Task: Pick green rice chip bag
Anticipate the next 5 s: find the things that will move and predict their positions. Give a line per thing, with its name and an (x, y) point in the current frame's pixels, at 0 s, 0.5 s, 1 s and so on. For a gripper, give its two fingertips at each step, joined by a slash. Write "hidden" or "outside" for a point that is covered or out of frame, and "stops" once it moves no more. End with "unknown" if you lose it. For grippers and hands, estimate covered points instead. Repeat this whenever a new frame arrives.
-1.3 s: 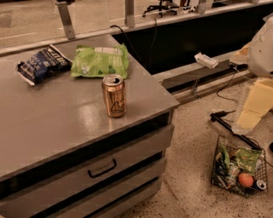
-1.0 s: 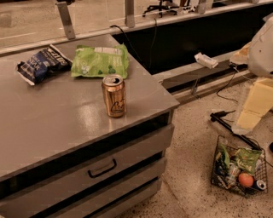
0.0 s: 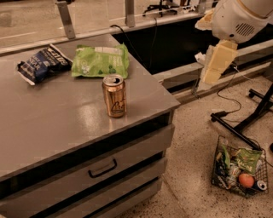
robot gripper: (203, 87)/(197, 26) (184, 67)/(176, 7) (180, 63)/(173, 2) (164, 50)/(158, 1) (144, 46)/(139, 0) (129, 54)/(124, 7) (119, 62)/(116, 18) (114, 69)/(111, 28) (110, 75)/(107, 37) (109, 78)/(107, 42) (108, 76)/(106, 51)

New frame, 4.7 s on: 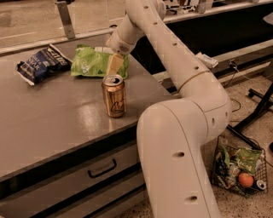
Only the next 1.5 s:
green rice chip bag: (100, 61) (99, 61) (98, 60) (99, 52)
robot gripper: (109, 79)/(107, 44) (107, 75)/(106, 54) (107, 73)/(106, 63) (110, 66)/(108, 56)

